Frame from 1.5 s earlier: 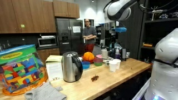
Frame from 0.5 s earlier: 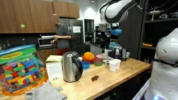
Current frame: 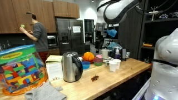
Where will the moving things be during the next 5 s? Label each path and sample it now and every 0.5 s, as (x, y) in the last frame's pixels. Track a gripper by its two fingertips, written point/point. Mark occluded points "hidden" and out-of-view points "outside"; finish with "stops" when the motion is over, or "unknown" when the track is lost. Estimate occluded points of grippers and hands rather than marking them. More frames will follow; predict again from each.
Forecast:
gripper: (100, 50)/(97, 53) (93, 48)/(90, 52) (89, 52)/(90, 58) (94, 54)/(96, 60) (94, 54)/(96, 60) (88, 55)/(94, 62) (81, 61)/(90, 67) (77, 63)/(88, 70) stops

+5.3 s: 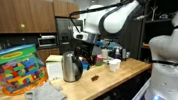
gripper: (77, 63)/(87, 70) (77, 63)/(88, 70) (79, 64)/(90, 69) (80, 62)/(91, 68) (81, 59)/(91, 66) (82, 61)/(91, 68) (81, 62)/(90, 69) (79, 62)/(89, 69) (79, 61)/(89, 68) stops

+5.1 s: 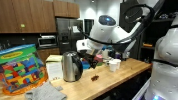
gripper: (79, 60)/(88, 68) (79, 61)/(89, 69) (79, 62)/(88, 70) (78, 61)/(88, 69) (78, 62)/(88, 69) (78, 62)/(87, 69) (78, 61)/(86, 68) (78, 61)/(86, 69) (76, 60)/(85, 68) (78, 53)/(86, 61) (81, 51)/(90, 57)

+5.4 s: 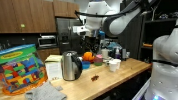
gripper: (83, 51)/(92, 56) (81, 47)/(91, 51) (76, 45)/(87, 48) (75, 45)/(86, 49) (70, 44)/(80, 49) (66, 45)/(75, 52) (63, 43)/(71, 51) (63, 41)/(70, 49) (62, 42)/(70, 50) (61, 38)/(69, 45) (64, 39)/(72, 45)

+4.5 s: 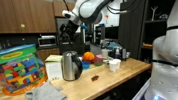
gripper: (61, 38)/(69, 45) (64, 39)/(72, 45) (64, 43)/(72, 48) (63, 45)/(71, 51) (63, 47)/(70, 53) stops

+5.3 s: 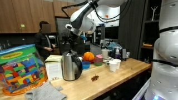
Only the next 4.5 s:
gripper: (64, 47)/(69, 53) (64, 47)/(69, 53) (64, 47)/(69, 53) (64, 47)/(70, 53) (63, 43)/(69, 49) (61, 37)/(68, 44) (61, 33)/(68, 40) (67, 32)/(74, 38) (77, 34)/(85, 40) (86, 43)/(94, 47)

